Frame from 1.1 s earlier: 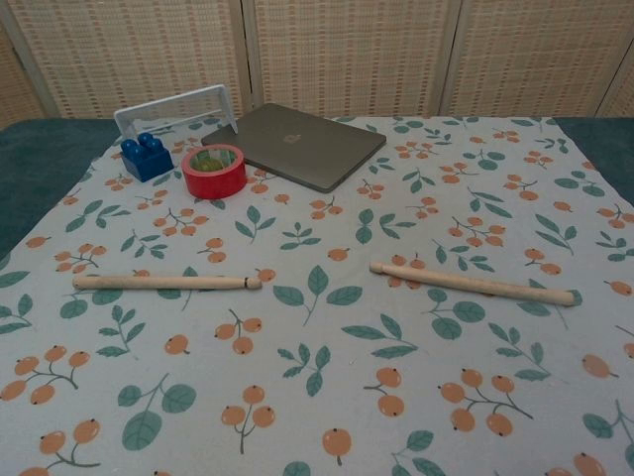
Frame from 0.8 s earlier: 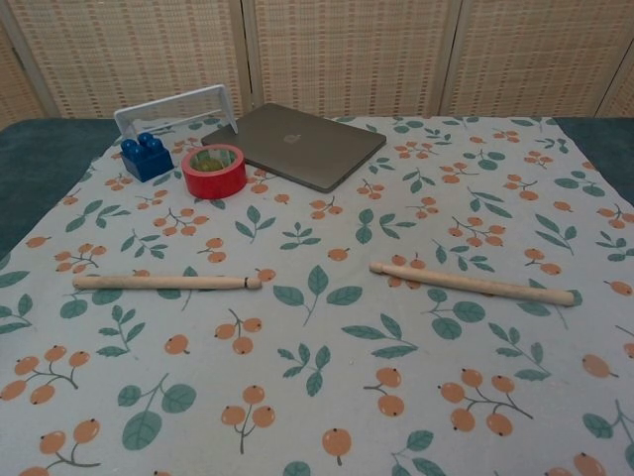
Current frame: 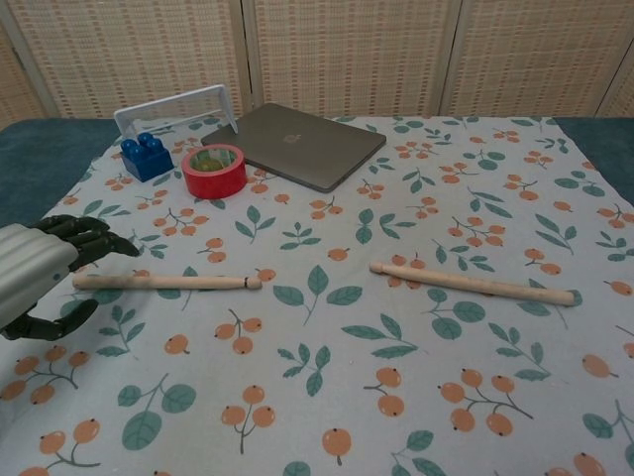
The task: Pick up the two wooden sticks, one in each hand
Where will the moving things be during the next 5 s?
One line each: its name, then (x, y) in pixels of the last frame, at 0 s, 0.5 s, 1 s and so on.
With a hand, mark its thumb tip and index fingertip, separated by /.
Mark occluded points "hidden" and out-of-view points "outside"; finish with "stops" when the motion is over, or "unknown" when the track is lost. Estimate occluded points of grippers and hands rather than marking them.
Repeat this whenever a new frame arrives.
wooden drumstick with black ring: (166, 283) (164, 283) (160, 285) (152, 261) (128, 244) (110, 239) (106, 239) (103, 240) (104, 240) (101, 240) (81, 210)
plain wooden drumstick: (473, 284) (473, 284) (473, 284) (473, 284) (473, 284) (473, 284) (472, 289) (470, 308) (466, 305) (466, 297) (456, 262)
left robot hand: (95, 302)/(138, 253) (116, 298)/(144, 268) (127, 294)/(139, 279) (117, 275)/(128, 257) (91, 260)/(103, 240) (74, 255)/(86, 236) (70, 255)/(82, 235) (68, 256)/(80, 236) (69, 255)/(81, 236) (65, 256)/(77, 237) (51, 229)/(61, 209)
right robot hand: outside outside outside outside (613, 319)/(548, 231) (549, 311)/(513, 260) (527, 315)/(510, 286) (527, 314)/(519, 297) (529, 309)/(519, 292) (527, 314)/(521, 297) (512, 288)/(508, 267)

